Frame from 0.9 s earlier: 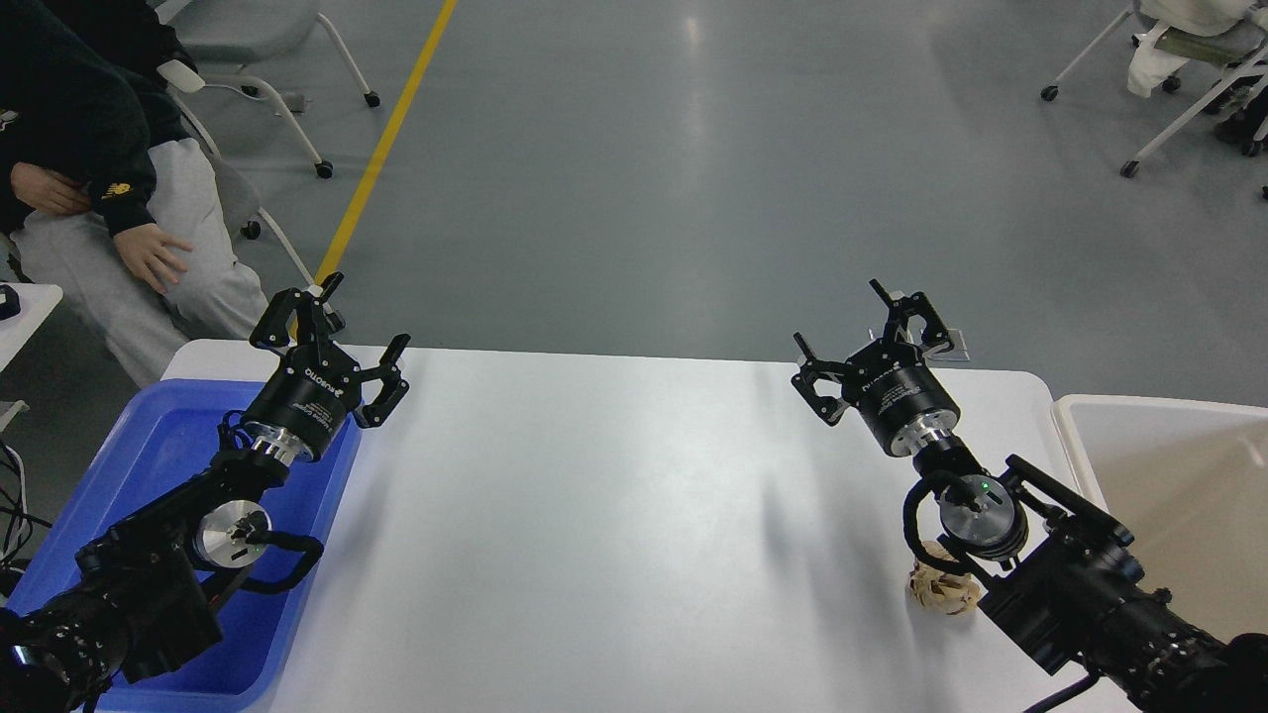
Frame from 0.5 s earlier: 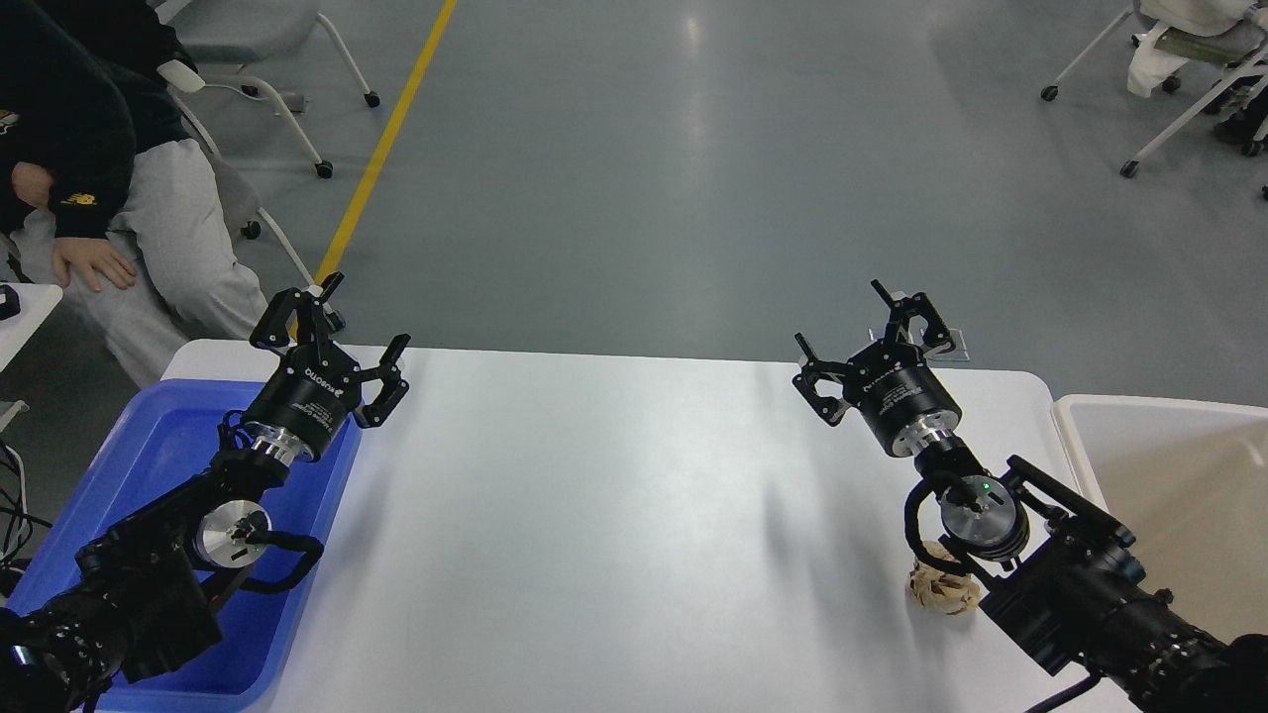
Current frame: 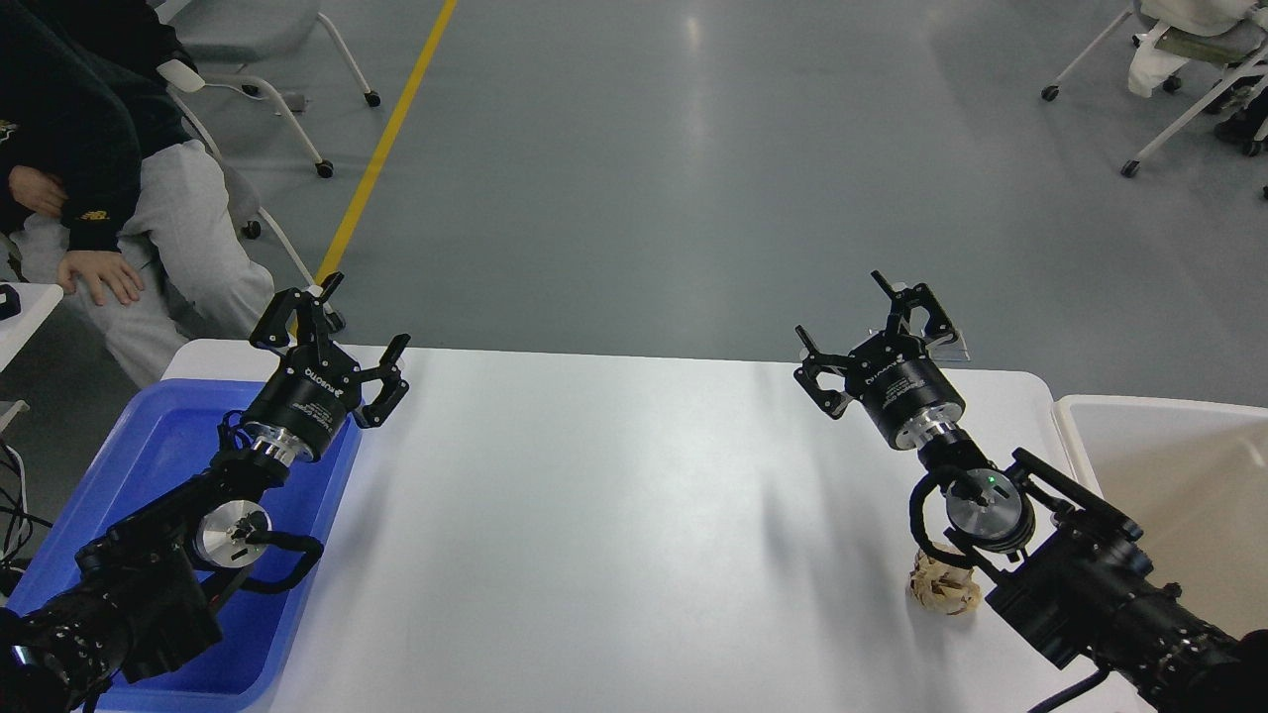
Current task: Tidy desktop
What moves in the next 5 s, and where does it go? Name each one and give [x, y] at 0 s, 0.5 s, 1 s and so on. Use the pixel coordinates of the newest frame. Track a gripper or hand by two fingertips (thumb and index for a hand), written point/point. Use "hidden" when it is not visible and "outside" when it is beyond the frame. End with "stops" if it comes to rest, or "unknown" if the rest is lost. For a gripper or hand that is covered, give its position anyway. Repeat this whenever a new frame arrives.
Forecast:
crumpled brown paper ball: [943, 578] [943, 578] [943, 578] [943, 578] [943, 578] [943, 578] [943, 578] [941, 577] [939, 571] [963, 529] [1032, 458]
hand on the left: [55, 182]/[65, 200] [50, 184]/[60, 198] [85, 48]/[107, 70] [110, 3]/[132, 23] [156, 55]/[174, 67] outside [24, 24]/[42, 48] [69, 3]/[89, 16] [93, 47]/[113, 49] stops
hand on the right: [137, 273]/[141, 295] [78, 277]/[64, 297] [82, 204]/[50, 214] [62, 144]/[37, 159] [3, 52]/[1, 92] [135, 113]/[145, 144] [54, 41]/[37, 49] outside outside outside outside
robot's right gripper: [885, 274]/[816, 322] [924, 224]/[859, 289] [893, 280]/[891, 358] [900, 419]/[952, 456] [896, 488]/[960, 501] [901, 529]/[967, 531] [893, 545]/[959, 546] [891, 552]/[935, 553] [915, 555]/[915, 555] [940, 506]/[940, 506] [1002, 428]/[1002, 428]

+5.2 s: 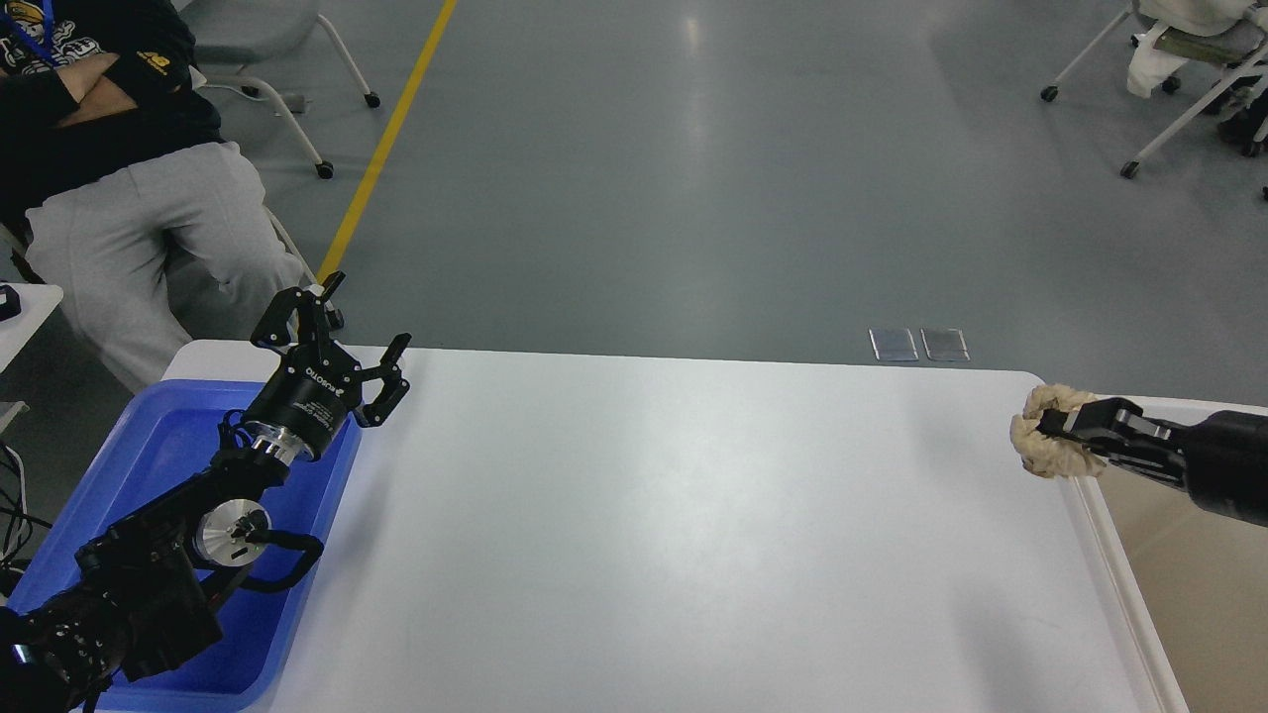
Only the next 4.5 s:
crumpled brown paper ball: [1058, 432] [1203, 376] hidden [1240, 559] [1214, 593] [1207, 598] hidden hidden hidden hidden
hand on the left: [97, 53]/[117, 55] [97, 53]/[117, 55] [99, 53]/[119, 55] [99, 53]/[119, 55] [99, 53]/[119, 55] [99, 53]/[119, 55] [98, 54]/[117, 56] [81, 57]/[99, 57] [37, 72]/[55, 73] [12, 79]/[28, 81]
robot's right gripper: [1033, 407]/[1033, 407] [1245, 342]/[1245, 342] outside outside outside/[1255, 608] outside/[1251, 622] [1236, 469]/[1188, 534] [1083, 295]/[1025, 360] [889, 241]/[827, 301] [836, 296]/[780, 356]

